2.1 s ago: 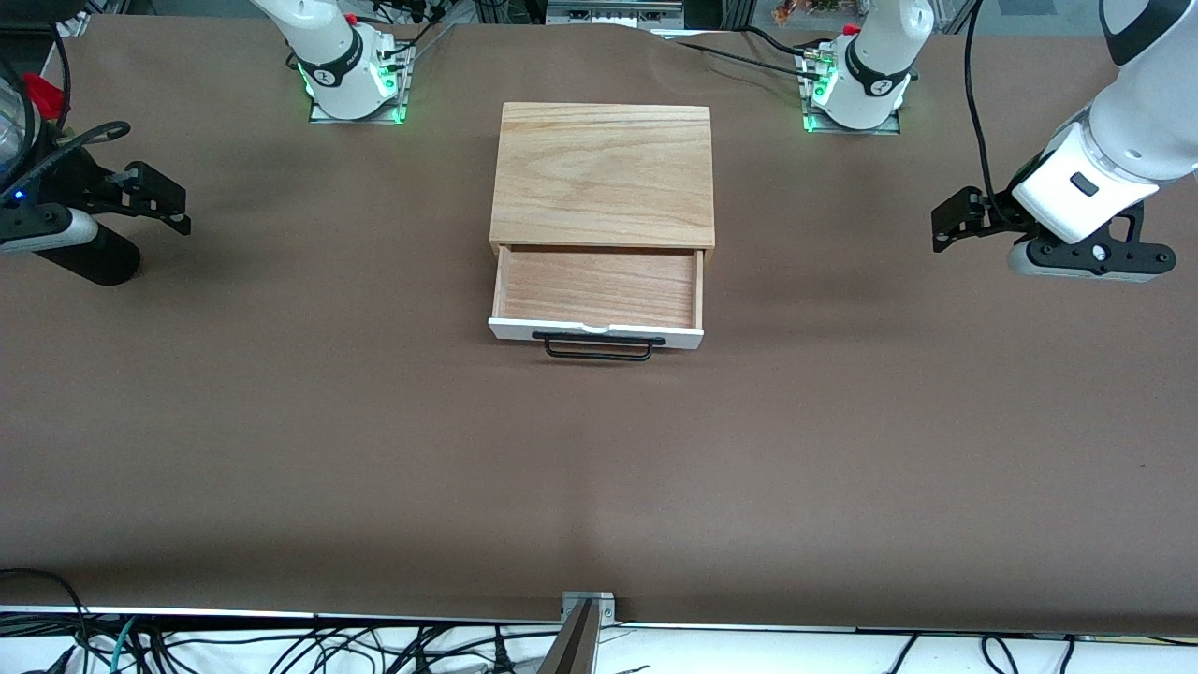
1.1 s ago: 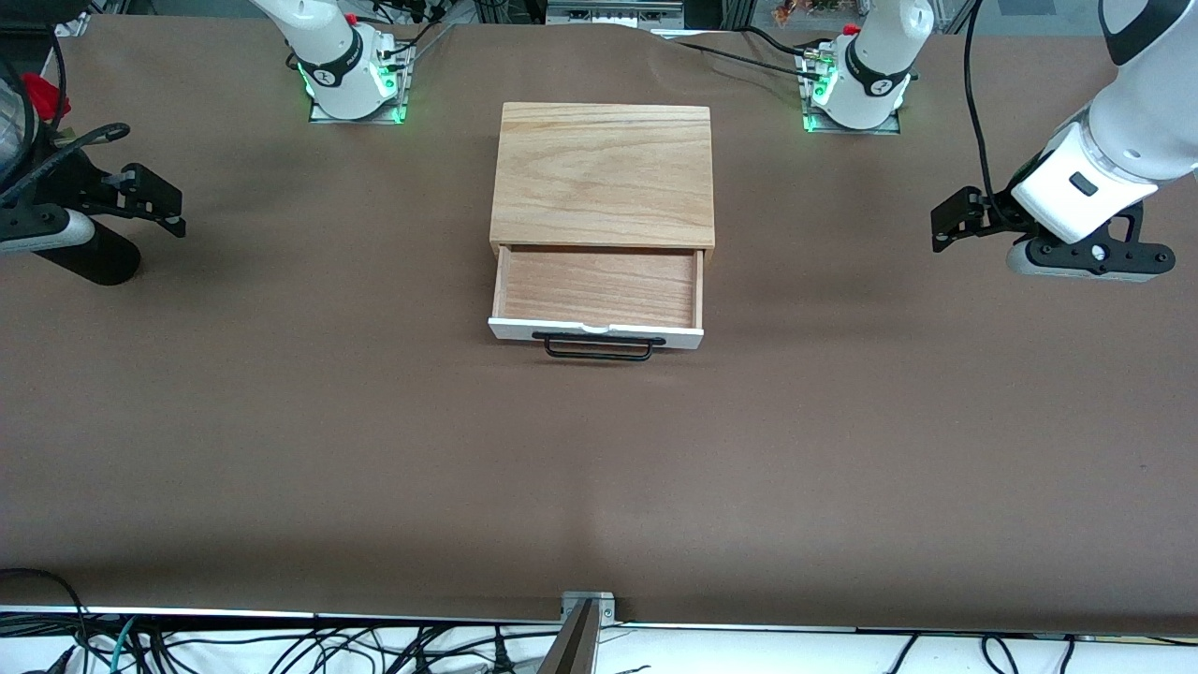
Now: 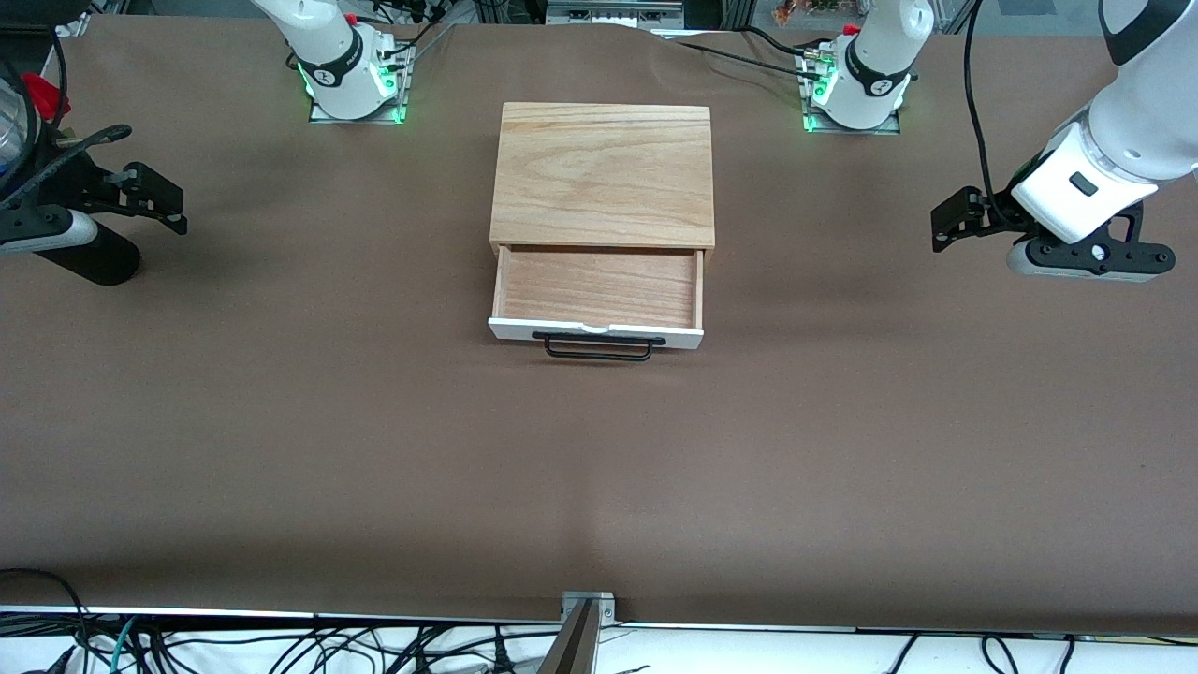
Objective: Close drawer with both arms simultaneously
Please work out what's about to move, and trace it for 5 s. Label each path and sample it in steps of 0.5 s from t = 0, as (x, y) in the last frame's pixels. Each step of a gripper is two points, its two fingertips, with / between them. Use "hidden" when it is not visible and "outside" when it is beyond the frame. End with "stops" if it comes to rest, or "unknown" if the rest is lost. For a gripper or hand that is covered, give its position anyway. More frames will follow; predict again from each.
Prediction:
robot's left gripper: (936, 244)/(1011, 250) (936, 244)/(1011, 250) (935, 244)/(1010, 250) (892, 249)/(964, 259) (856, 292)/(924, 304) (821, 331)/(883, 344) (747, 362)/(802, 376) (708, 369)/(759, 382) (683, 359)/(732, 373) (677, 354)/(726, 368) (676, 353)/(724, 367)
robot's right gripper: (102, 239)/(180, 229) (102, 239)/(181, 228) (102, 238)/(181, 228) (104, 239)/(182, 228) (133, 244)/(205, 231) (233, 275)/(297, 255) (328, 322)/(379, 302) (439, 367)/(482, 355) (480, 359)/(520, 349) (489, 352)/(529, 341) (490, 347)/(530, 337)

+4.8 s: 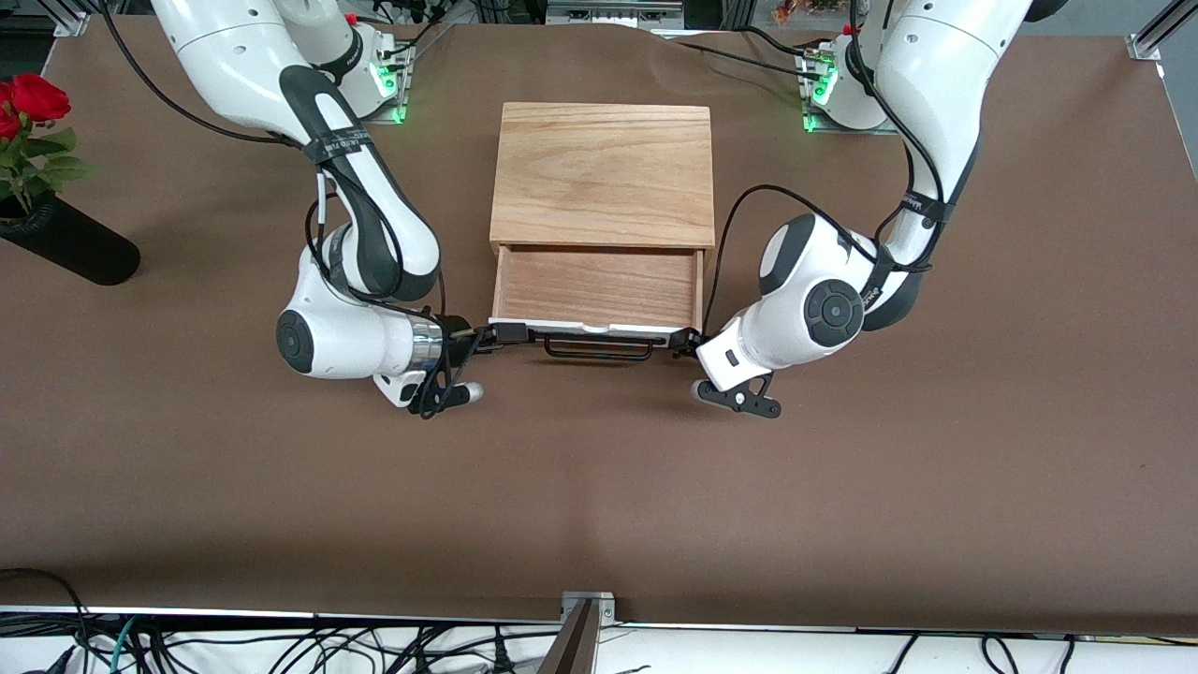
wooden drawer with white front: (597, 296) (599, 292) (601, 263) (603, 234) stops
robot's left gripper: (676, 352)/(724, 367) (677, 347)/(724, 362) (674, 312)/(720, 327) (675, 270)/(722, 286) (678, 264)/(724, 280) (678, 264)/(724, 280) (711, 304)/(760, 317) (757, 332)/(811, 346) (816, 341)/(880, 356) (905, 285)/(983, 296) (961, 259)/(1040, 262)
robot's right gripper: (490, 347)/(530, 337) (493, 344)/(533, 334) (502, 340)/(541, 329) (504, 307)/(543, 295) (494, 267)/(532, 254) (494, 266)/(530, 253) (488, 282)/(525, 268) (399, 343)/(437, 332) (262, 363)/(316, 345) (170, 349)/(233, 332) (117, 299)/(191, 287)

